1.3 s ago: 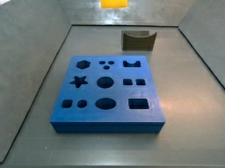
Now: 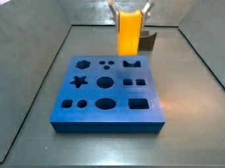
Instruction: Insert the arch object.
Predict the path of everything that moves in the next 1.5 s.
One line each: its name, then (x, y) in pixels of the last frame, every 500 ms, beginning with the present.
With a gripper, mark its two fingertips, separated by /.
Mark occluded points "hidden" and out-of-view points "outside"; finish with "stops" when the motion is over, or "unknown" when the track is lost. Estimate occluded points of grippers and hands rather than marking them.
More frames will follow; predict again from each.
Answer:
yellow arch block: (129, 33) (132, 43) (134, 53) (133, 60)
robot gripper: (118, 32)/(141, 31) (121, 42)/(143, 42) (123, 53)/(145, 53) (123, 62)/(143, 62)

